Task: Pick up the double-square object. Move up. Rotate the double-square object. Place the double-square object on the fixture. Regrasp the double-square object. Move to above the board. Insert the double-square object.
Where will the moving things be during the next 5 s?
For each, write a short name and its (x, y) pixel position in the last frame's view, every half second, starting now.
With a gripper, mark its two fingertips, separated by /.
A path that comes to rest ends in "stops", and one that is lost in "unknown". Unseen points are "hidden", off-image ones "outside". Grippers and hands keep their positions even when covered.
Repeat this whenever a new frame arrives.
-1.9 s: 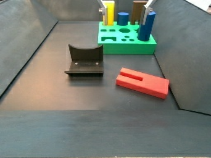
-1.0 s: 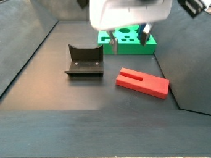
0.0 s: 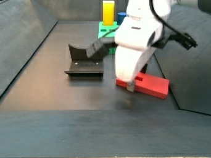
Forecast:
red slotted double-square block: (142, 83) (143, 83) (143, 83) (143, 83) (143, 81) (142, 74) (134, 58) (132, 48) (134, 48) (136, 47) (138, 45)
gripper: (132, 89)/(141, 74) (141, 93)/(149, 77) (146, 90)/(150, 80) (146, 88)/(150, 80) (146, 88)/(150, 80) (148, 81)/(151, 73) (140, 65)/(144, 59) (134, 52)/(139, 47) (132, 52)/(141, 48) (131, 51)/(142, 49) (130, 50)/(143, 50)

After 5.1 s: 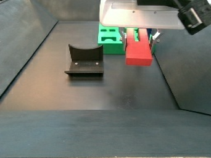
red slotted double-square block: (138, 45) (139, 46) (140, 48) (143, 49) (145, 49) (146, 50) (146, 52) (145, 53) (145, 54) (143, 56) (141, 62)
gripper: (130, 49)/(143, 50) (131, 48)/(143, 51) (132, 48)/(142, 52) (133, 47)/(140, 53) (135, 47)/(138, 53) (137, 47)/(136, 53) (139, 47)/(134, 53) (141, 48)/(132, 52) (142, 49)/(131, 51) (143, 50)/(130, 50) (142, 59)/(130, 59)

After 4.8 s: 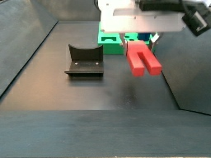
red slotted double-square block: (142, 58) (140, 69) (137, 77) (136, 79) stops
gripper: (143, 53)/(130, 54) (140, 66)/(129, 66) (138, 73)/(127, 73) (144, 71)/(120, 72) (148, 58)/(122, 59) (151, 48)/(124, 51) (147, 48)/(126, 56) (143, 47)/(130, 59) (139, 46)/(135, 60) (135, 46)/(140, 60) (130, 46)/(145, 60)

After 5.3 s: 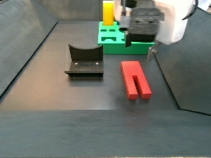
gripper: (128, 47)/(147, 59) (125, 48)/(150, 57) (123, 51)/(151, 54) (123, 52)/(151, 52) (123, 61)/(149, 60) (122, 70)/(147, 70) (121, 76)/(145, 75) stops

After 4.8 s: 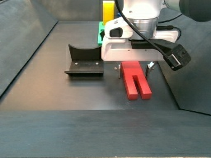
red slotted double-square block: (136, 79) (136, 79) (136, 79) (136, 79) (136, 76) (137, 68) (140, 56) (138, 44) (135, 32) (130, 22) (118, 20)
gripper: (121, 76)/(145, 76) (121, 76)/(145, 76) (121, 76)/(145, 76) (121, 76)/(145, 76) (127, 75)/(138, 75) (129, 64)/(140, 64) (130, 53)/(142, 53) (133, 37)/(146, 37) (133, 25)/(147, 25) (119, 20)/(133, 21) (109, 18)/(121, 19)

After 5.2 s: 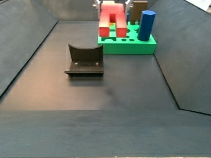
red slotted double-square block: (113, 19) (101, 19) (93, 19) (86, 19) (87, 30) (87, 43) (85, 49) stops
gripper: (105, 18)/(117, 18) (95, 17)/(108, 17) (86, 15)/(99, 16) (80, 14)/(92, 15) (81, 24)/(93, 24) (80, 44)/(91, 43) (80, 45)/(90, 45) (72, 42)/(96, 42) (68, 25)/(95, 25) (65, 5)/(93, 5) outside

